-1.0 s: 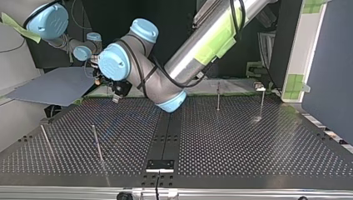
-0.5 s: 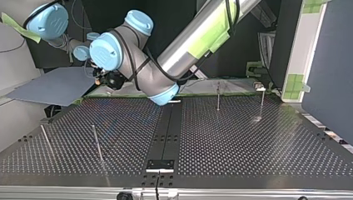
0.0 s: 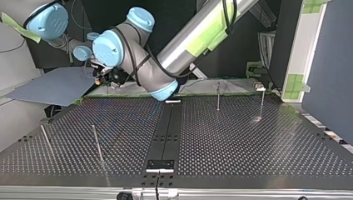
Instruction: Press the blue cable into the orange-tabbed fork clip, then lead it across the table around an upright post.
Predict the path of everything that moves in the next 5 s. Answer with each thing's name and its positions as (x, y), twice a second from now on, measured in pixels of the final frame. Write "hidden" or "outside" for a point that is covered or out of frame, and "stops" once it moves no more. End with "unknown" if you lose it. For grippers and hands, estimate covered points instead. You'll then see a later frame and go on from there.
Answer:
thin blue cable: (114, 122) (117, 121) (120, 121) (122, 120) (123, 120) (125, 120) (126, 119) (128, 118) (129, 118) stops
robot's left gripper: (116, 85) (121, 86) (126, 90) (143, 91) (156, 86) (161, 79) (164, 73) (173, 69) (179, 61) stops

